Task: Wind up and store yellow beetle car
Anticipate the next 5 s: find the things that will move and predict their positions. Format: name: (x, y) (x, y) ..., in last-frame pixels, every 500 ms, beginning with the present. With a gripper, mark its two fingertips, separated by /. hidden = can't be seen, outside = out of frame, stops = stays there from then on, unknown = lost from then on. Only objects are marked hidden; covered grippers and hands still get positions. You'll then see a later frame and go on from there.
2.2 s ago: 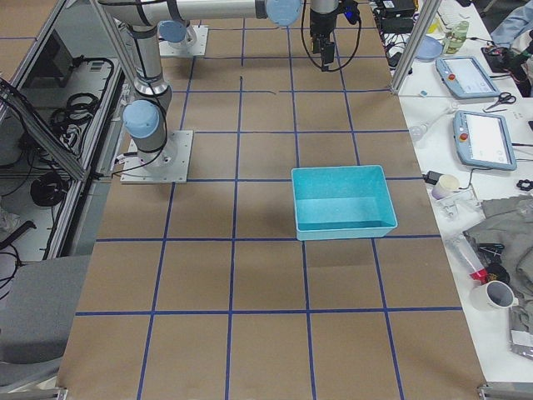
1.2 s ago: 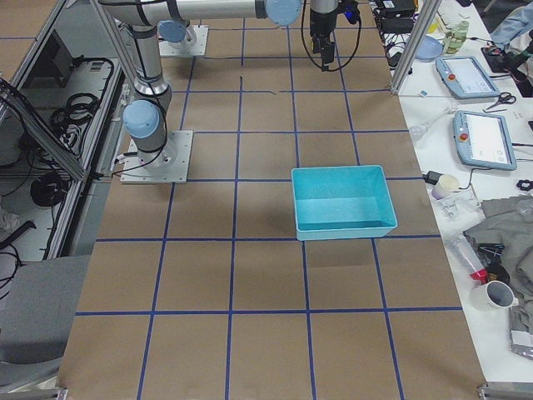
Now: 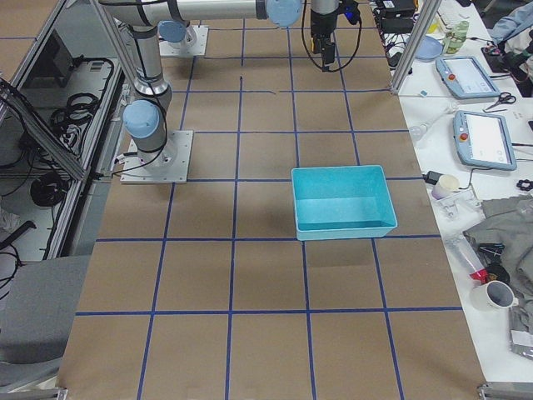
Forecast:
robot's left gripper: outside outside outside outside outside outside/(326, 4) (310, 18)/(328, 21) (309, 30)/(326, 32) (307, 40)/(324, 42) (309, 42)/(322, 44) (315, 44)/(322, 44)

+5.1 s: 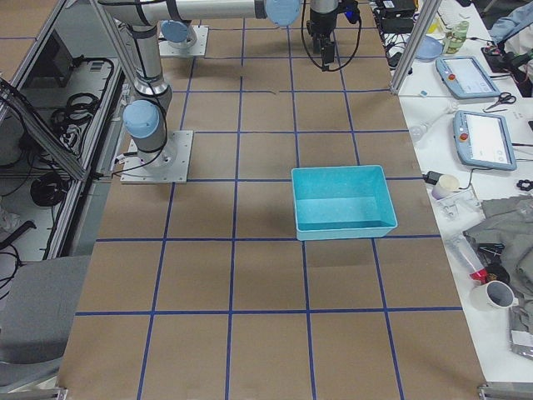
robot's left gripper: (317, 44)/(325, 44) (321, 51)/(330, 50) (319, 56)/(327, 56) (317, 56)/(326, 56) (317, 50)/(325, 50) (316, 43)/(324, 43) (315, 34)/(323, 34) (312, 27)/(320, 27) (310, 21)/(317, 21) (306, 15)/(313, 16) (305, 10)/(314, 9)

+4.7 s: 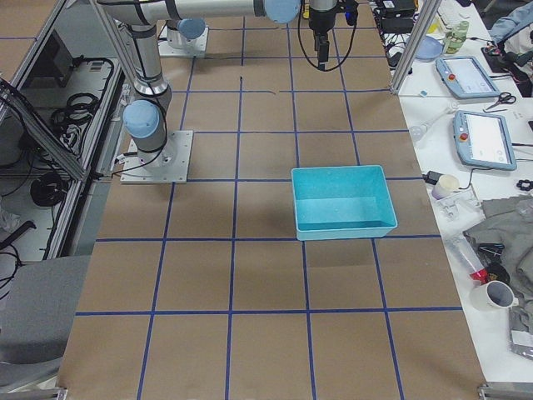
yellow beetle toy car: (307, 13) (307, 17) (306, 44) (304, 73) (303, 89) (303, 104) (302, 107) (302, 107) (302, 107) (303, 108) (310, 116)
robot's left gripper: (305, 13)/(312, 13) (304, 7)/(318, 6) (305, 2)/(320, 0) outside outside outside outside outside outside/(297, 1) outside outside
robot's right gripper: (318, 52)/(321, 69) (318, 52)/(321, 69) (318, 52)/(321, 69) (318, 52)/(321, 69) (318, 52)/(321, 70) (310, 62)/(323, 78) (304, 90)/(325, 98) (303, 96)/(324, 99) (298, 104)/(317, 104) (294, 109)/(312, 110) (302, 107)/(312, 108)

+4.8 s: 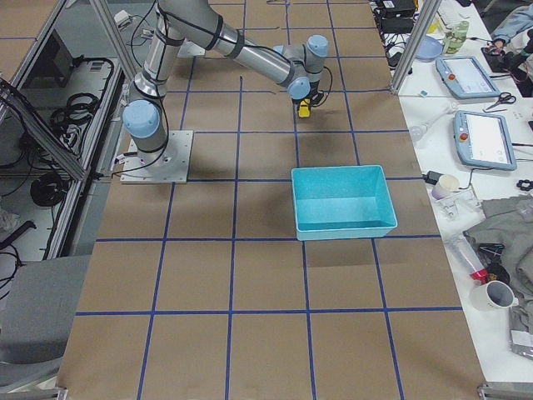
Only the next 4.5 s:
yellow beetle toy car: (304, 108) (323, 130) (343, 152) (348, 174) (341, 196) (335, 206) (333, 208) stops
robot's right gripper: (298, 109)/(308, 110) (321, 106)/(332, 107) (344, 137)/(357, 138) (341, 181)/(355, 183) (333, 200)/(346, 202) (326, 205)/(338, 205) (325, 199)/(348, 199) (320, 156)/(347, 158) (308, 94)/(332, 102) (304, 51)/(320, 64)

